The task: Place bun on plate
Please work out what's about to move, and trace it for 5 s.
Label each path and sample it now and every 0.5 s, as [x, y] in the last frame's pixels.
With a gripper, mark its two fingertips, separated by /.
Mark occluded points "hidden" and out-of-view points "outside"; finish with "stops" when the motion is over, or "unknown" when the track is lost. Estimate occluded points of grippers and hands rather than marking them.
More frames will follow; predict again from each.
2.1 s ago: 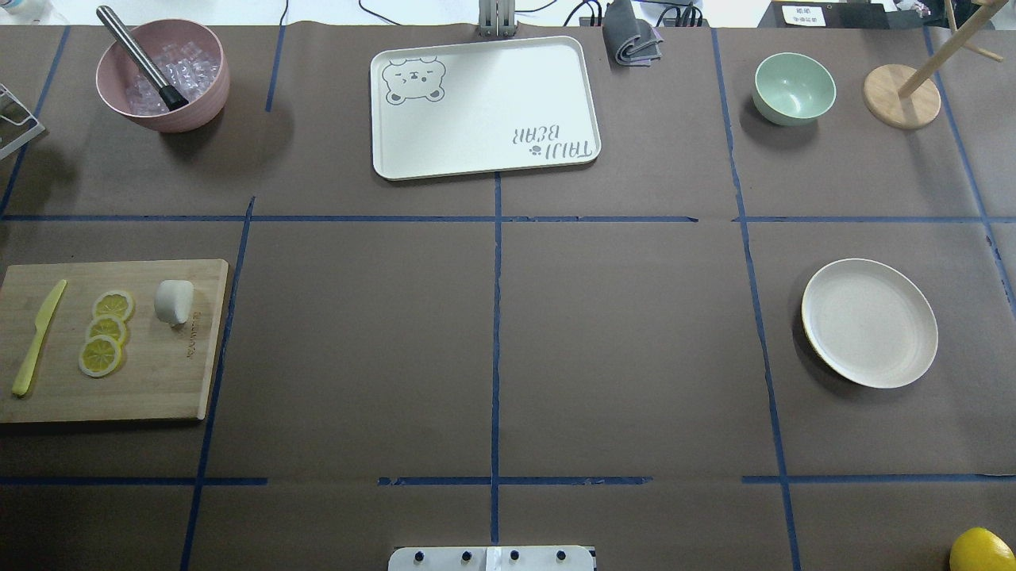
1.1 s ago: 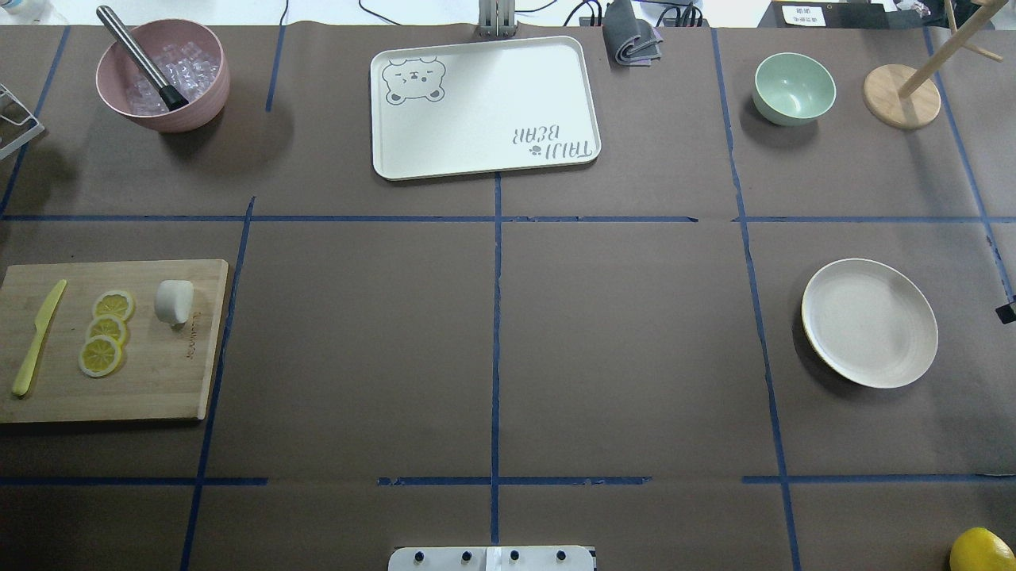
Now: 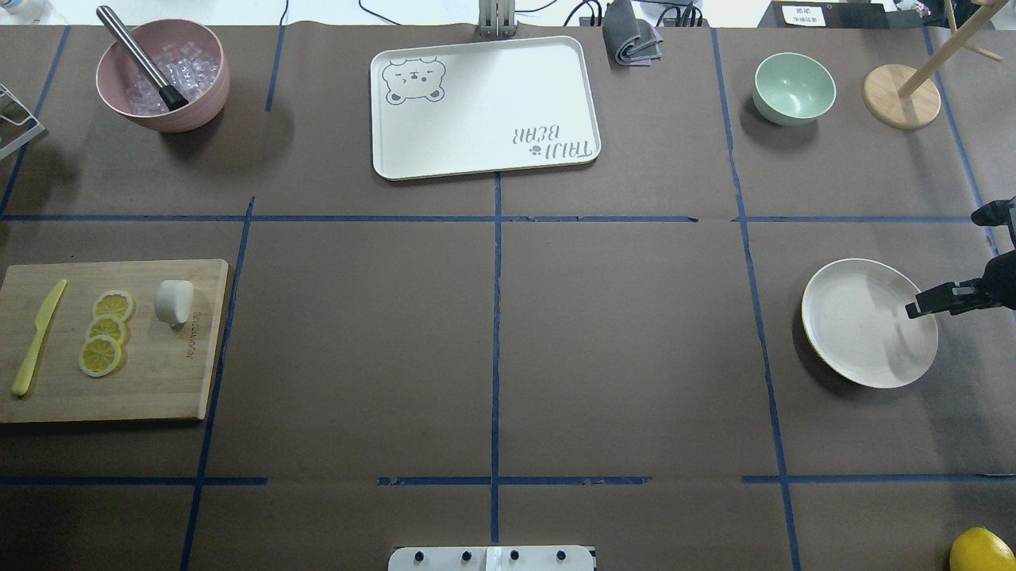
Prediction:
round cream plate: [870, 322] [863, 321] [845, 318] [760, 299] [600, 294] [502, 313] [490, 324] stops
robot's right gripper: [908, 311]/[949, 308] [917, 312]/[920, 312] [909, 308]/[911, 308] [828, 299]/[830, 299] [661, 301]/[663, 302] [561, 327]/[563, 328] [552, 334]/[563, 338] [590, 283]/[642, 300] [745, 243]/[809, 243] [944, 242]/[1007, 229] outside

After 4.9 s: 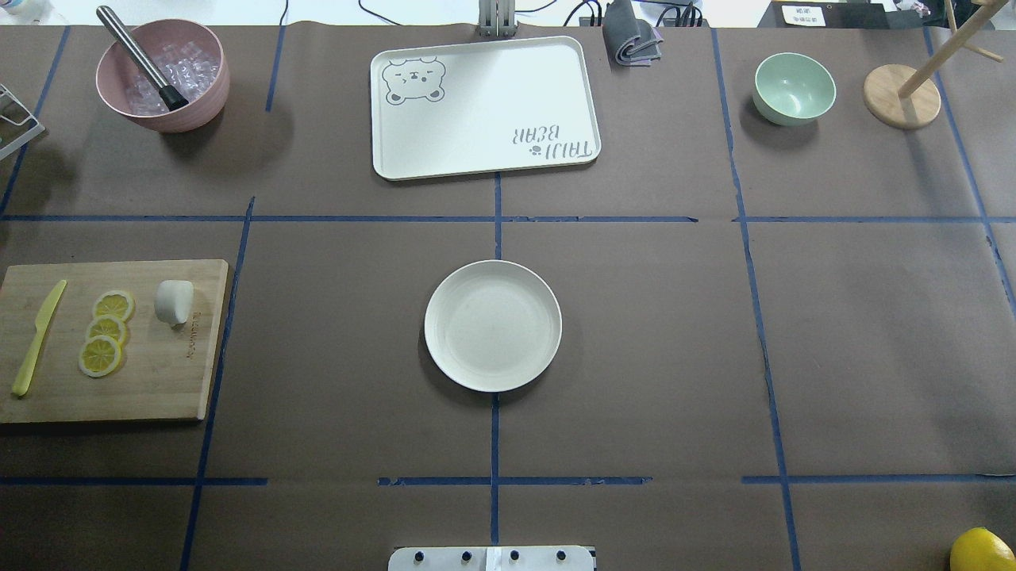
white bun: [173, 301] [173, 301] [173, 301] [173, 301] [173, 301] [172, 305] [201, 305] [327, 314] [378, 319] [428, 324] [479, 328]
robot's left gripper: outside outside/[11, 229] [66, 255]/[126, 262] [123, 288]/[181, 298] [144, 292]/[201, 301] [172, 299]/[193, 302] [198, 295]/[204, 296] [334, 309]/[342, 308] [462, 324]/[472, 322] [484, 322]/[511, 317] [469, 322]/[526, 312]

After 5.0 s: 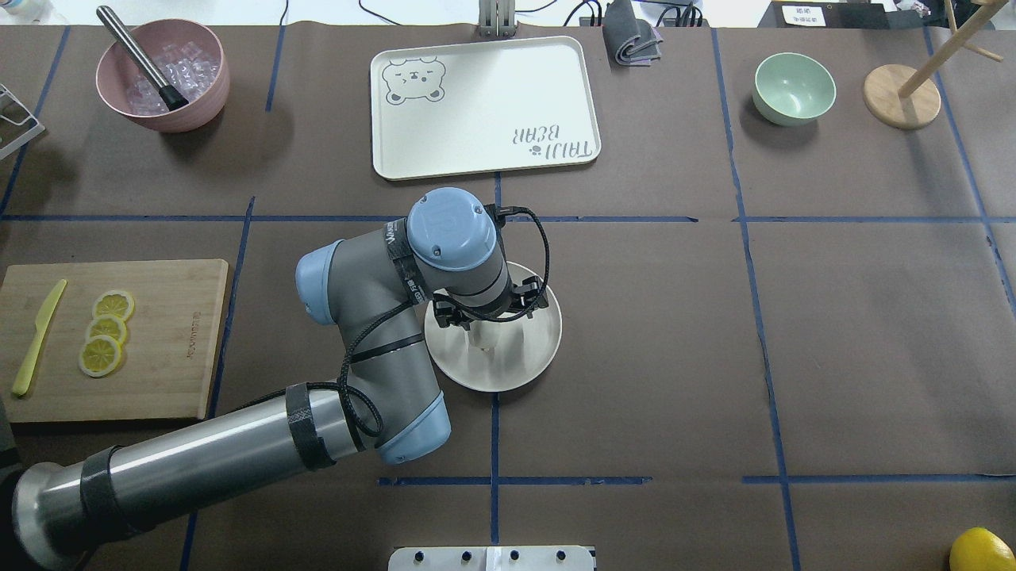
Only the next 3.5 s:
robot's left gripper: [469, 322]/[526, 312] [456, 315]/[514, 307] [300, 280]/[364, 287] [38, 248]/[100, 271] outside outside outside outside

